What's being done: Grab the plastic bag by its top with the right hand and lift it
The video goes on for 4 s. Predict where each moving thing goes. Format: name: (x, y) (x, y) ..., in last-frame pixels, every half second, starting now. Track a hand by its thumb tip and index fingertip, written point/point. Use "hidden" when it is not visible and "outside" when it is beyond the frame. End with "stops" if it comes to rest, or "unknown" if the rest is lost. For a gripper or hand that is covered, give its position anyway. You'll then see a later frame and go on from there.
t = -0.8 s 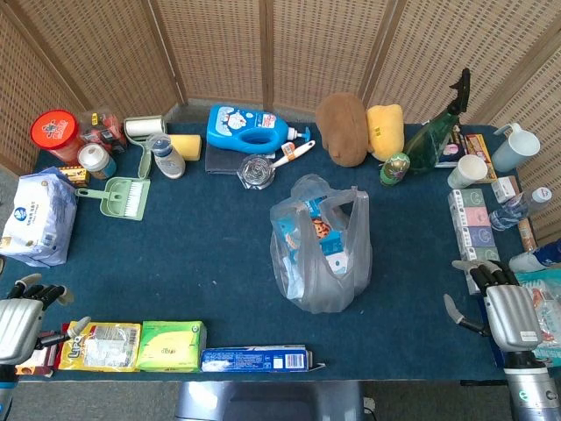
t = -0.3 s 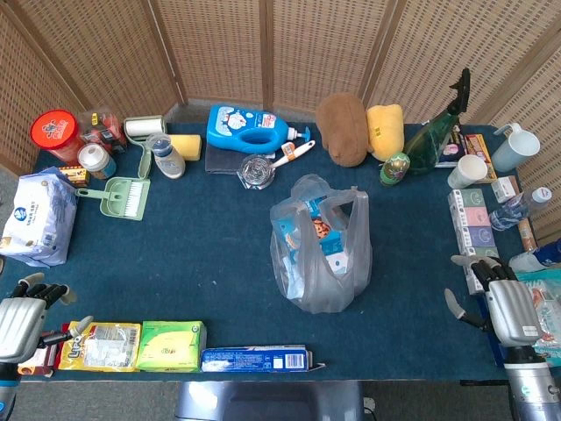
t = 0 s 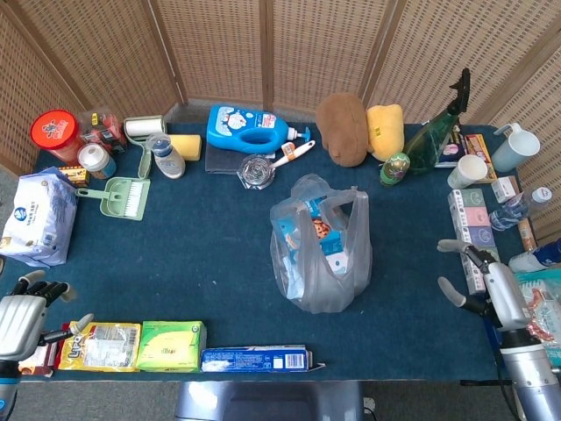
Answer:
translucent plastic bag with groceries: (321, 246) (321, 246) (320, 246) (318, 246) (313, 248) (301, 259) (294, 261) (301, 237) (324, 224)
right robot hand: (441, 280)/(439, 245) (419, 245)/(393, 218) (383, 226)/(344, 205) (331, 228)/(296, 214) (311, 208)/(265, 216) (312, 181)/(261, 207) (303, 174)/(279, 186) (319, 163)/(308, 159) (344, 143)/(331, 139)

